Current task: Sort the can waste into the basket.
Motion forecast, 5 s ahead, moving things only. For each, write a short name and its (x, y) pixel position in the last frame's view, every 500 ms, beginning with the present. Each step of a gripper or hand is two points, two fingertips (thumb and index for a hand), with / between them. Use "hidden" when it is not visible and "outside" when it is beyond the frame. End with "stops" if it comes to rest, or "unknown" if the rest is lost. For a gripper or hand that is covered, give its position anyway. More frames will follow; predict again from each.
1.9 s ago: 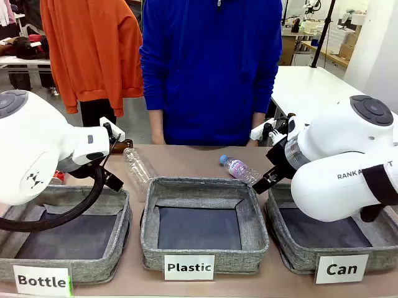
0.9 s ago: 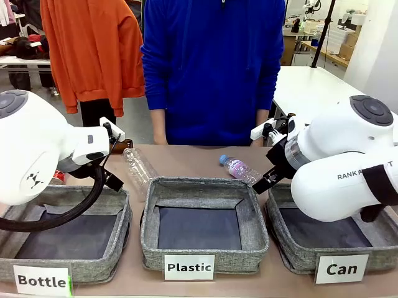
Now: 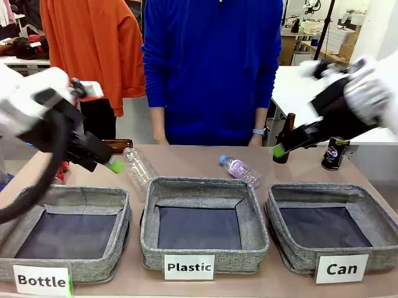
brown glass bottle: (284, 140) (284, 140) (284, 140) (284, 140) (281, 138) (239, 122) (216, 111) (125, 150) (83, 202) (88, 225) (96, 223)
hand on the left: (167, 147)/(162, 155) (168, 147)/(162, 155) (168, 147)/(162, 155) (168, 147)/(162, 155) (169, 146)/(164, 154) (188, 133)/(185, 142) (208, 104)/(206, 123) (137, 144)/(113, 152) (97, 191)/(67, 202) (102, 200)/(81, 212) (140, 151)/(127, 159)
hand on the right: (249, 148)/(253, 156) (251, 147)/(255, 154) (254, 144)/(259, 148) (268, 134)/(282, 144) (283, 130)/(286, 137) (241, 119)/(233, 118) (216, 105)/(210, 114) (227, 131)/(229, 136) (241, 145)/(246, 148) (245, 145)/(249, 148) (253, 147)/(257, 153)
robot's left gripper: (116, 168)/(95, 167) outside outside/(8, 171) outside outside (47, 136)/(16, 147) (49, 136)/(20, 147) (63, 141)/(35, 150) outside outside outside
robot's right gripper: (304, 146)/(278, 150) (387, 130)/(393, 104) outside outside stops

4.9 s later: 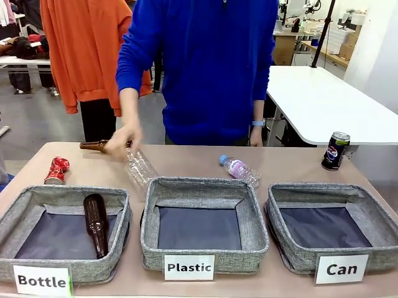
small plastic bottle with blue cap: (241, 171) (241, 171) (241, 171) (241, 171) (241, 171) (241, 171) (241, 171) (237, 172) (231, 175) (228, 186) (204, 206)
crushed red can: (57, 172) (57, 172) (57, 172) (57, 172) (57, 172) (57, 172) (59, 172) (49, 162) (29, 145) (5, 137) (18, 161)
hand on the left: (134, 152)/(120, 160) (163, 148)/(156, 155) (168, 146)/(163, 153) (158, 146)/(153, 153) (154, 145)/(150, 153) (154, 145)/(150, 153) (163, 145)/(158, 153) stops
hand on the right: (251, 147)/(256, 152) (259, 148)/(263, 154) (245, 147)/(249, 155) (234, 147)/(239, 154) (232, 143)/(236, 150) (229, 136)/(231, 144) (227, 159)/(244, 166) (227, 170)/(248, 185) (229, 169)/(241, 197) (231, 178)/(239, 216) (230, 169)/(235, 193)
robot's left gripper: outside outside (55, 148)/(27, 151) (81, 156)/(54, 159) (75, 158)/(48, 164) (76, 168)/(48, 173) (69, 173)/(62, 174) (65, 175)/(64, 175) (61, 162)/(61, 162) (21, 160)/(21, 160) (4, 190)/(4, 190)

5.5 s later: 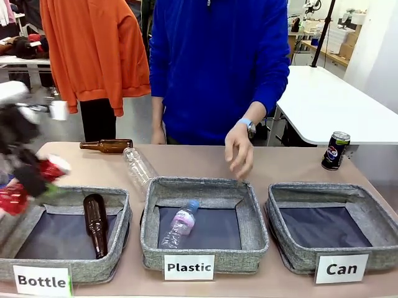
brown glass bottle: (108, 147) (108, 147) (108, 147) (108, 147) (108, 147) (111, 145) (114, 143) hidden (149, 133) (97, 161) (55, 217)
crushed red can: (31, 185) (110, 178) (209, 175) (275, 182) (300, 191) (324, 186) (344, 189) (355, 195) (346, 223) (326, 223) (328, 223)
hand on the left: (165, 145)/(159, 153) (160, 146)/(155, 153) outside outside (153, 143)/(147, 149) outside (114, 151)/(100, 152) outside outside (116, 158)/(84, 151) (94, 193)/(67, 208)
hand on the right: (229, 160)/(231, 169) (233, 145)/(235, 152) outside outside outside outside outside outside outside outside (241, 148)/(246, 155)
robot's left gripper: (55, 199)/(55, 199) (124, 198)/(124, 198) (227, 172)/(227, 172) (317, 204)/(317, 204) (316, 202)/(316, 202) (343, 186)/(343, 186) (359, 203)/(356, 195) (369, 208)/(358, 183) (372, 205)/(359, 176) (337, 194)/(326, 163) (244, 175)/(241, 144)

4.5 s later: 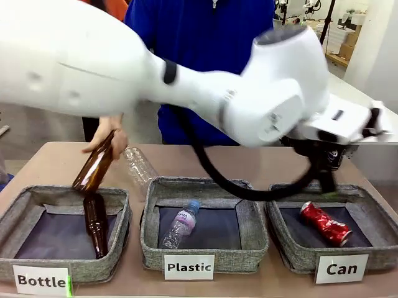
brown glass bottle: (97, 161) (55, 217) (41, 231) (47, 231) stops
large clear plastic bottle: (142, 172) (142, 172) (142, 172) (142, 172) (142, 172) (142, 172) (142, 172) (142, 172) (142, 172) (142, 172) (165, 152)
hand on the left: (116, 158)/(84, 151) (94, 193)/(67, 208) (79, 197)/(63, 216) outside (161, 144)/(155, 152) (166, 144)/(160, 151) (172, 143)/(166, 149) (178, 142)/(172, 147) (167, 142)/(161, 145) (157, 164)/(145, 168) (175, 140)/(159, 161)
hand on the right: outside (241, 148)/(246, 155) (239, 148)/(244, 155) (233, 148)/(238, 155) (228, 147)/(233, 155) (228, 147)/(233, 154) (229, 146)/(233, 153) (230, 146)/(234, 153) (232, 146)/(236, 153) (234, 147)/(238, 154) (238, 148)/(241, 155)
robot's left gripper: (337, 194)/(326, 163) (244, 175)/(241, 144) (242, 188)/(240, 156) (233, 188)/(231, 156) (212, 161)/(204, 136) (121, 156)/(114, 147) (21, 125)/(32, 146) outside outside/(2, 163) stops
robot's right gripper: outside outside outside outside outside (388, 179)/(392, 143) (332, 193)/(328, 158) (344, 186)/(347, 148) (337, 190)/(338, 152) (337, 190)/(338, 152) (380, 171)/(386, 144)

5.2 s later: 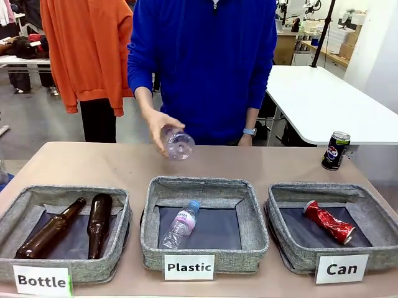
small plastic bottle with blue cap: (180, 227) (180, 227) (180, 227) (180, 227) (178, 224) (176, 221) stops
large clear plastic bottle: (177, 142) (199, 137) (211, 179) (212, 222) (208, 224) stops
black Pepsi can: (336, 151) (336, 151) (336, 151) (336, 151) (336, 151) (336, 151) (336, 151) (336, 151) (336, 151) (345, 150) (359, 155)
hand on the left: (184, 126)/(167, 155) (201, 116)/(192, 155) (222, 155)/(190, 196) (227, 178)/(185, 214) (212, 150)/(180, 175) (195, 129)/(184, 139) (170, 141)/(165, 148) (156, 145)/(151, 153) (157, 145)/(152, 153) (163, 145)/(157, 153) (178, 145)/(173, 153)
hand on the right: (239, 148)/(243, 155) (242, 148)/(246, 156) (246, 148)/(249, 156) (248, 148)/(251, 156) (242, 148)/(246, 156) (235, 148)/(239, 155) (230, 147)/(233, 155) (230, 147)/(234, 155) (232, 148)/(236, 155) (240, 148)/(244, 155) (253, 149)/(257, 157)
robot's right gripper: outside outside outside (389, 159)/(379, 160) (363, 156)/(351, 157) (345, 159)/(333, 159) (337, 158)/(325, 157) (333, 152)/(322, 151) (328, 153)/(323, 152) (328, 149)/(326, 148) (344, 165)/(344, 165)

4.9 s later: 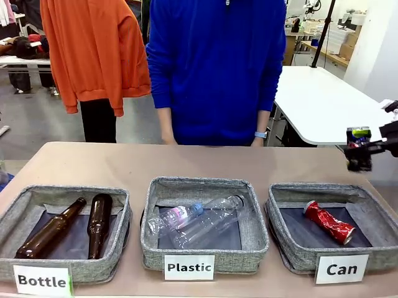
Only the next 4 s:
crushed red can: (330, 223) (330, 223) (330, 223) (330, 223) (330, 222) (330, 216) (330, 210) stops
black Pepsi can: (359, 149) (359, 181) (351, 206) (350, 209) (345, 222) (340, 231) (336, 240) stops
hand on the left: (176, 145)/(170, 153) (187, 146)/(182, 154) (185, 146)/(178, 153) (180, 146)/(174, 154) (177, 146)/(171, 154) stops
hand on the right: (251, 148)/(255, 156) (262, 152)/(266, 160) (259, 153)/(262, 161) (254, 151)/(257, 159) stops
robot's right gripper: (340, 157)/(340, 157) (349, 201)/(349, 201) (353, 226)/(353, 226) (347, 212)/(367, 237) (346, 213)/(366, 237) (346, 212)/(364, 233) (361, 169)/(367, 158) (353, 151)/(356, 125) (350, 158)/(351, 134)

